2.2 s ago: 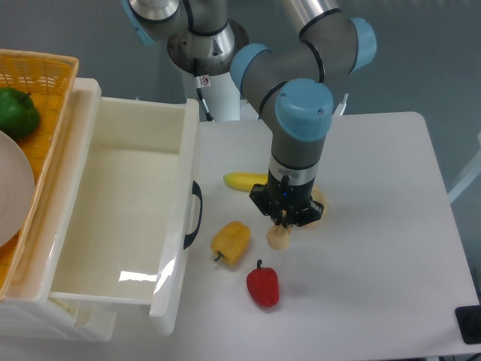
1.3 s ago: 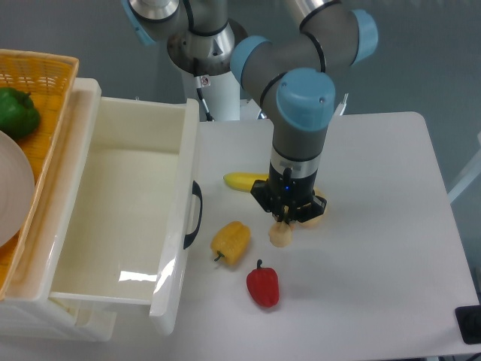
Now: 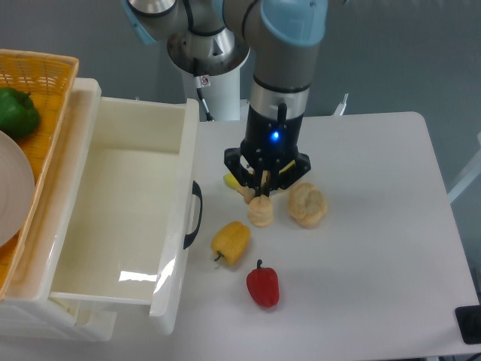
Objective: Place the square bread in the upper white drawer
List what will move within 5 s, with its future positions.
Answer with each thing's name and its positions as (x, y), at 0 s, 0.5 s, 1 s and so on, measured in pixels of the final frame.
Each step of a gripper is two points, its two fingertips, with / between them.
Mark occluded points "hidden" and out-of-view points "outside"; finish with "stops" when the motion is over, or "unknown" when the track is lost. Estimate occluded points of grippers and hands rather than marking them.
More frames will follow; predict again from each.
oblong tan bread: (256, 202) (227, 190) (176, 180) (142, 176) (136, 175) (137, 173) (134, 171) (130, 169) (132, 173) (137, 180) (143, 190)
gripper: (265, 205)/(256, 204) (239, 192)/(230, 192) (183, 184)/(169, 182) (162, 183)/(135, 178) (162, 183)/(130, 177) (167, 183)/(132, 176) (169, 183)/(132, 176) (181, 180)/(124, 170) (184, 185)/(128, 175) (188, 190)/(132, 181) (192, 199)/(137, 190)

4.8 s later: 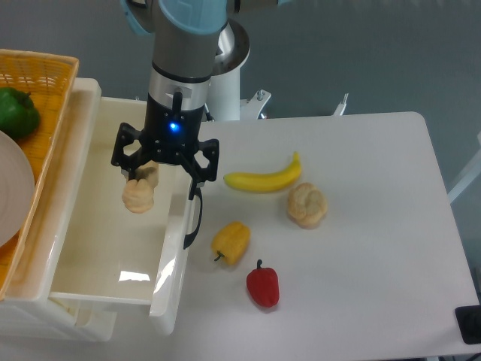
oblong tan bread: (140, 186) (148, 196) (155, 197) (162, 199) (162, 192) (149, 192) (148, 195) (157, 200) (166, 204) (161, 219) (138, 252)
gripper: (190, 197)/(135, 188) (198, 204)/(144, 196) (203, 207)/(149, 200) (214, 206)/(161, 200) (214, 196)/(160, 191) (191, 196)/(137, 190) (194, 201)/(140, 194) (199, 209)/(146, 203) (220, 208)/(166, 202) (221, 201)/(166, 196) (191, 193)/(136, 186)

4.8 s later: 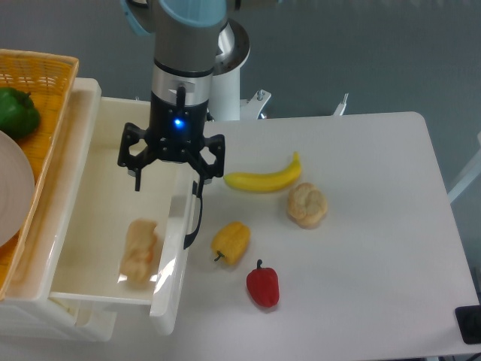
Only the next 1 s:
oblong tan bread: (139, 250) (134, 257) (130, 263)
gripper: (197, 193)/(141, 187) (197, 195)/(142, 188) (255, 193)/(201, 189)

